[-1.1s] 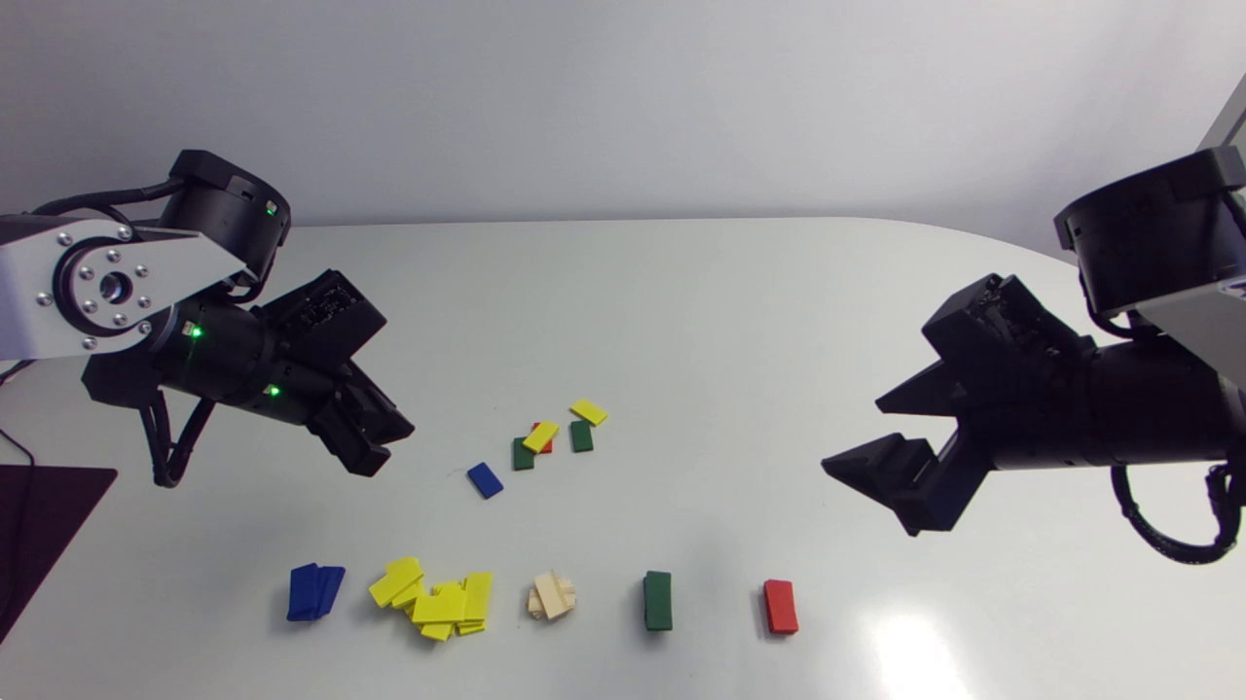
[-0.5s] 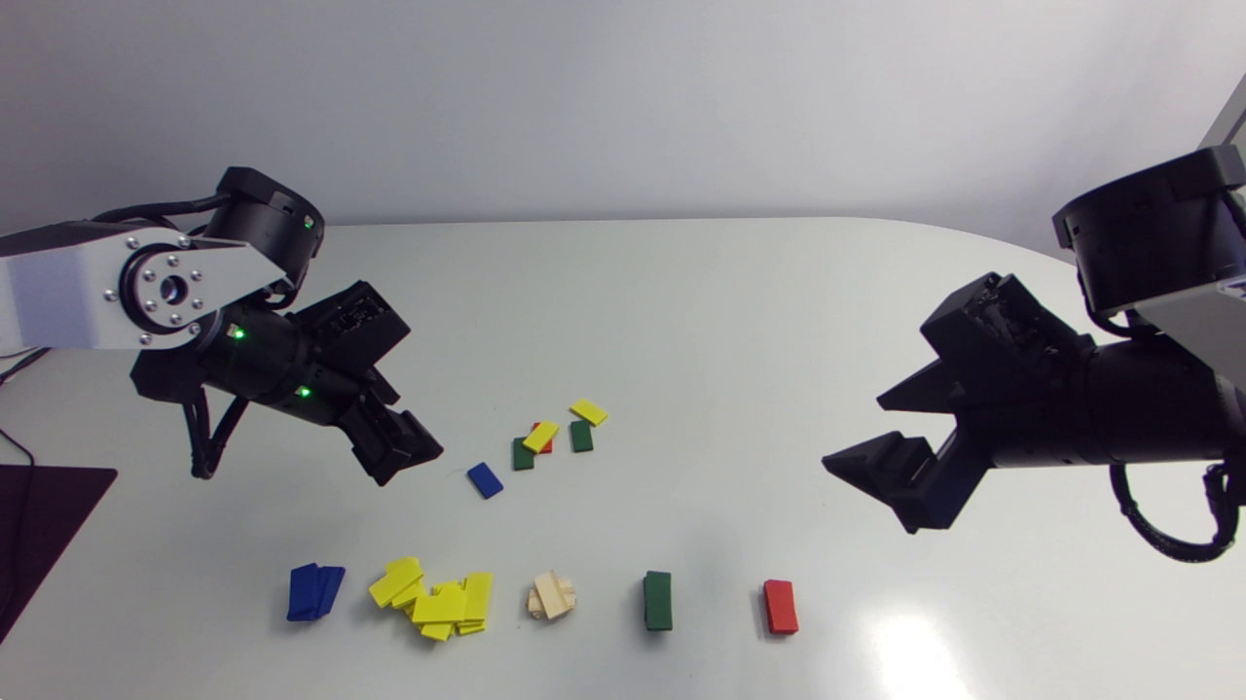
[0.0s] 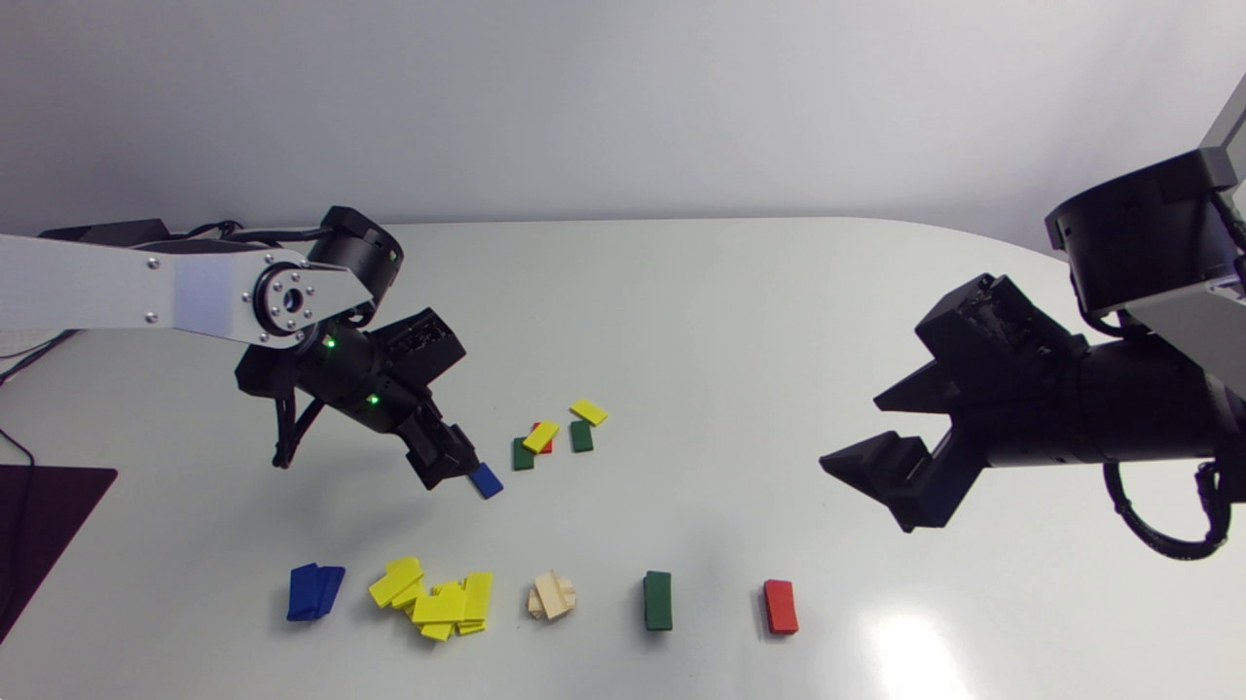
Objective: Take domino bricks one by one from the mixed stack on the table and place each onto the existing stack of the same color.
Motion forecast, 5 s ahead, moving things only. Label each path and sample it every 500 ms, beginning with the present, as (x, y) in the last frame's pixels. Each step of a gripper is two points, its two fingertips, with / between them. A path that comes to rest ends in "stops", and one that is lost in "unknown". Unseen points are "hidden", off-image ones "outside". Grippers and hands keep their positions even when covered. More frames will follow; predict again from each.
blue domino brick: (485, 480) (485, 480) hidden hidden hidden hidden (401, 482) (306, 537) (297, 563) (288, 589) (289, 594)
robot's left gripper: (437, 424)/(475, 480) (456, 452)/(492, 504) (469, 460)/(503, 512) (476, 465)/(503, 506) (480, 473)/(495, 498) (466, 447)/(482, 474) (399, 481)/(408, 520) (312, 525)/(316, 569) (286, 572)/(281, 621) (291, 585)/(281, 633) (299, 575)/(288, 622)
robot's right gripper: (816, 475)/(876, 409) (815, 476)/(873, 411) (815, 475)/(873, 410) (815, 475)/(873, 410) (815, 475)/(873, 410) (813, 477)/(872, 411) (812, 479)/(870, 411) (814, 495)/(872, 425) (816, 500)/(874, 430) (820, 505)/(878, 436) (827, 501)/(886, 433)

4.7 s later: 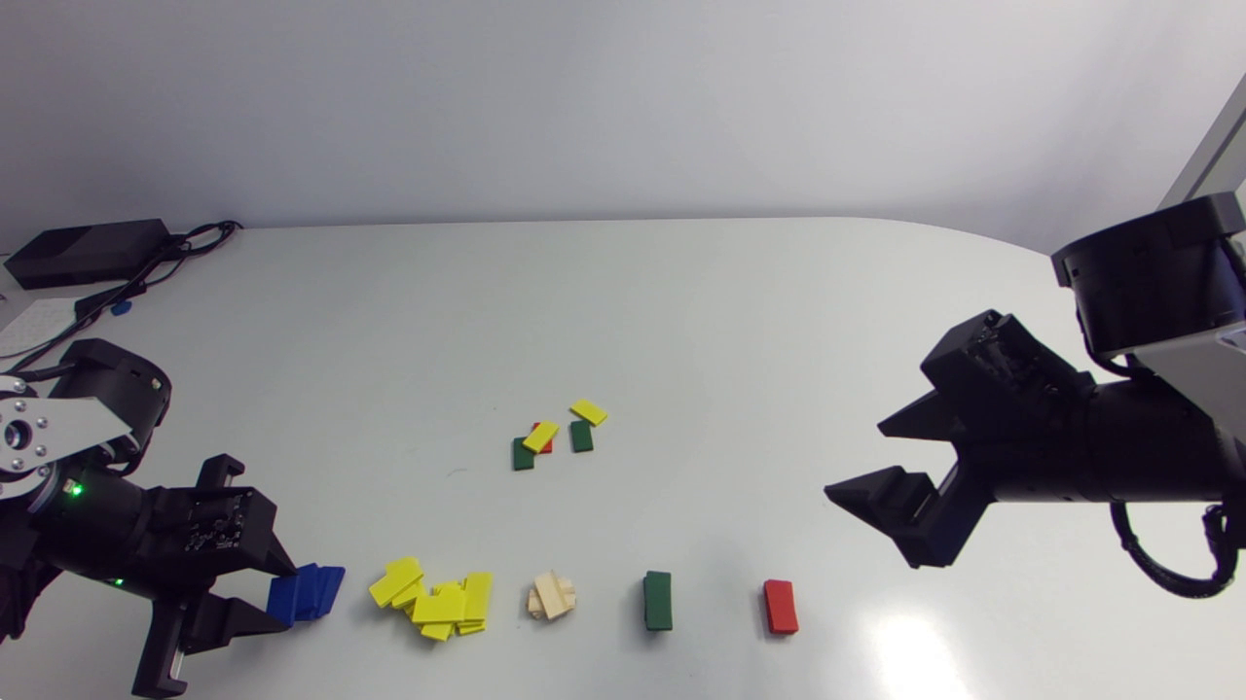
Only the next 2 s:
blue domino brick: (284, 599) (292, 591) (297, 587) stops
robot's left gripper: (294, 587)/(283, 635) (303, 573)/(291, 619) (306, 565)/(294, 610) stops

